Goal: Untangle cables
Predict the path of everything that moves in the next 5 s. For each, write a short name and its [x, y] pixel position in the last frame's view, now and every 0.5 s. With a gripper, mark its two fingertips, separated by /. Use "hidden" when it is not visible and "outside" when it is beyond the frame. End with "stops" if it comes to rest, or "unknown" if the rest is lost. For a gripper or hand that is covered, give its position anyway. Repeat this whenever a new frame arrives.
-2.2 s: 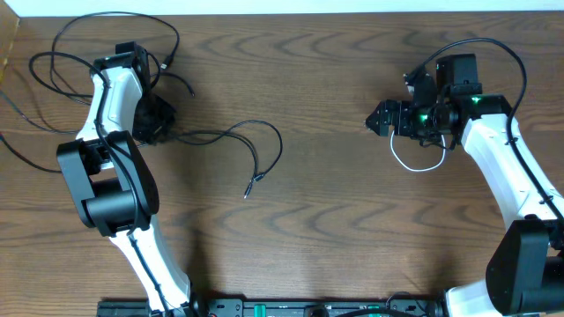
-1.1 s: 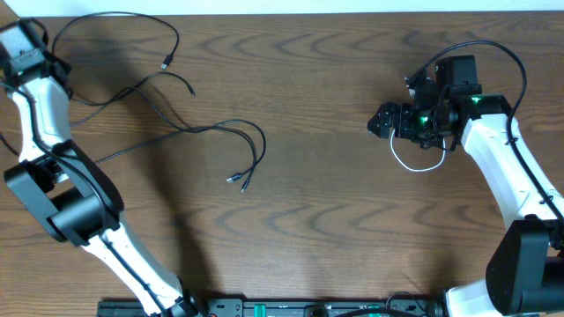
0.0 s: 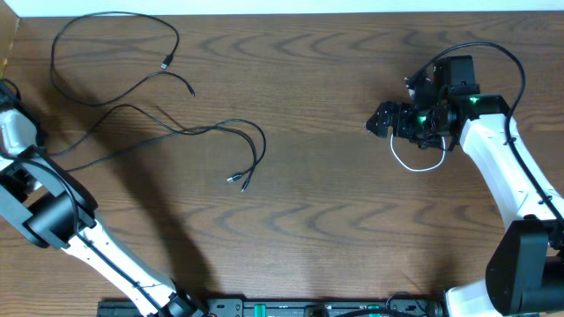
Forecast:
long black cable: [148, 141] [147, 142] [146, 143] [146, 143] [146, 144] [143, 146] [141, 148] stops
robot's left gripper: [11, 161]/[20, 153] [3, 154]/[32, 124] [93, 119]/[117, 89] [134, 122]/[150, 105] [142, 147]/[143, 146] [138, 165]/[139, 164] [133, 189]/[134, 189] [140, 195]/[160, 171] [134, 168]/[160, 140] [205, 141]/[242, 127] [252, 131]/[292, 130]
robot's right gripper: [368, 124]/[404, 133] [366, 126]/[401, 133] [366, 125]/[401, 133] [366, 126]/[401, 133] [364, 127]/[400, 134] [364, 127]/[400, 134] [364, 127]/[400, 134] [365, 125]/[401, 131] [365, 123]/[401, 129] [404, 113]/[444, 126] [395, 134]/[430, 145]

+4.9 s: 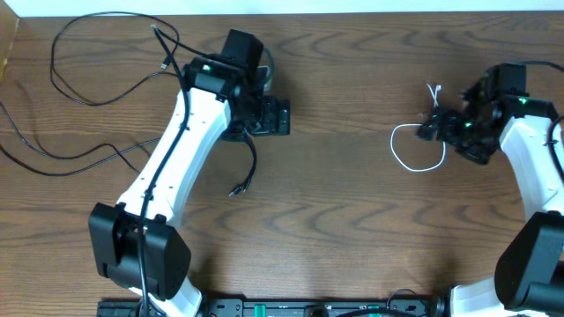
white cable: [429, 131] [429, 131] [430, 131] [428, 132] [393, 137] [330, 131] [356, 148] [382, 166] [390, 172] stops
robot's left gripper: [248, 130]/[288, 129] [251, 131]/[294, 131] [251, 131]/[294, 131] [251, 131]/[294, 131] [251, 131]/[294, 131] [257, 147]/[299, 144] [283, 152]/[320, 149] [309, 154]/[351, 159] [265, 148]/[308, 142] [252, 146]/[296, 140] [252, 146]/[296, 140]
robot's right gripper: [413, 132]/[450, 148] [386, 140]/[422, 143] [379, 147]/[404, 147] [394, 150]/[394, 150] [370, 100]/[370, 100] [374, 82]/[374, 82] [381, 74]/[391, 81] [458, 112]/[485, 135] [414, 159]/[451, 174] [413, 145]/[434, 169] [431, 138]/[449, 168]

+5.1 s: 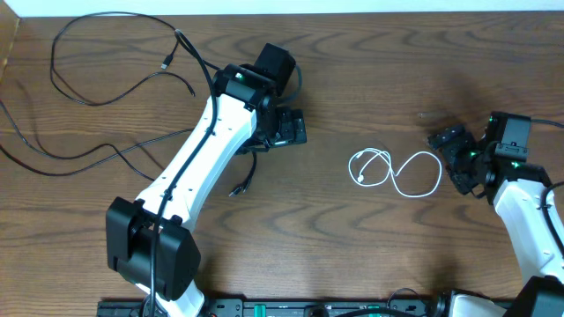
white cable: [390, 172] [388, 172] [386, 175] [387, 178] [385, 176] [367, 154] [354, 139] [341, 145] [330, 150] stops
robot's left gripper: [252, 146]/[296, 140] [253, 145]/[296, 139] [253, 146]/[296, 139] [253, 145]/[296, 139] [253, 145]/[296, 138] [294, 151]/[332, 156] [320, 147]/[350, 157] [325, 134]/[343, 141] [338, 139]/[351, 144] [339, 139]/[347, 142] [338, 137]/[346, 139]
robot's right gripper: [431, 137]/[448, 168] [417, 148]/[447, 157] [382, 161]/[401, 161] [383, 171]/[392, 174] [380, 176]/[386, 176] [373, 124]/[373, 124] [337, 108]/[337, 108] [328, 106]/[328, 106] stops

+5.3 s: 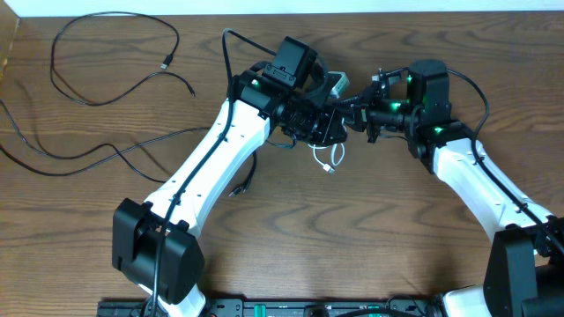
white cable: [329, 150] [311, 131] [293, 113] [276, 94] [282, 102] [274, 118] [274, 124] [280, 115] [281, 116] [280, 121] [277, 126]
robot's left gripper: [341, 137]/[344, 138] [341, 136]/[342, 136] [336, 110]/[338, 110] [280, 87]/[282, 86] [281, 69]/[283, 69] [281, 70]/[283, 69] [284, 73]/[285, 72] [286, 76]/[288, 75] [289, 77]/[290, 76] [291, 79]/[292, 78] [287, 83]/[289, 82]
robot's right gripper: [327, 106]/[327, 106] [341, 91]/[348, 106] [397, 117]/[410, 141] [396, 121]/[416, 142] [335, 127]/[344, 129] [307, 113]/[316, 113] [285, 119]/[294, 118] [282, 116]/[291, 115] [287, 120]/[288, 120] [301, 123]/[301, 123] [289, 114]/[297, 112]

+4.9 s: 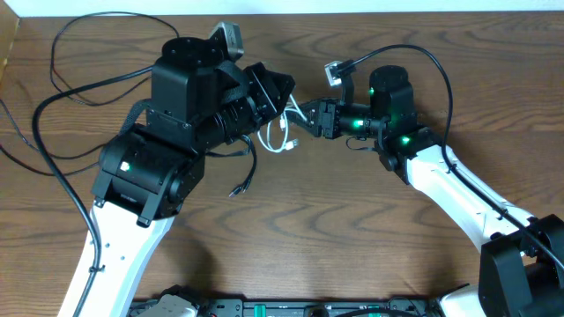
white cable: [279, 124] [277, 125] [283, 123] [292, 122] [284, 123] [280, 124] [305, 122] [299, 125] [305, 125] [303, 129] [302, 135]
robot's left gripper: [289, 82]/[291, 81] [284, 81]/[286, 80] [285, 83]/[286, 82] [250, 102]/[251, 100] [269, 87]/[270, 86] [293, 87]/[295, 87] [316, 90]/[317, 90] [314, 90]/[315, 90] [312, 93]/[314, 92] [312, 93]/[314, 92] [313, 98]/[314, 97]
robot's right gripper: [288, 113]/[296, 112] [291, 116]/[297, 114] [289, 128]/[289, 128] [352, 121]/[352, 121] [341, 117]/[351, 123] [359, 88]/[372, 95] [333, 113]/[331, 89] [340, 86]/[362, 92] [324, 120]/[348, 89] [306, 142]/[325, 103] [304, 121]/[323, 90]

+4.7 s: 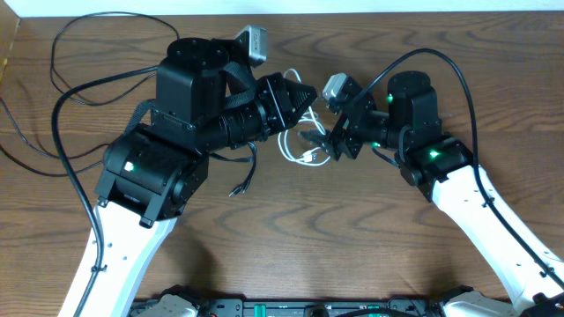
white cable: [301, 130] [302, 139] [308, 142] [312, 142] [317, 145] stops
robot's left gripper: [312, 93]/[314, 93] [314, 99]/[315, 98] [317, 107]/[318, 106] [271, 118]/[272, 117] [248, 120]/[271, 108] [267, 100]/[299, 99] [270, 91]/[303, 98] [287, 116]/[316, 118] [305, 147]/[330, 152] [304, 127]/[327, 144] [288, 132]/[316, 143]
robot's right gripper: [302, 132]/[320, 100] [301, 124]/[318, 92] [300, 114]/[305, 102] [312, 102]/[312, 102] [317, 95]/[317, 95] [326, 97]/[326, 97] [322, 106]/[322, 106] [371, 97]/[406, 96] [386, 99]/[424, 105] [384, 103]/[422, 110] [383, 104]/[420, 112]

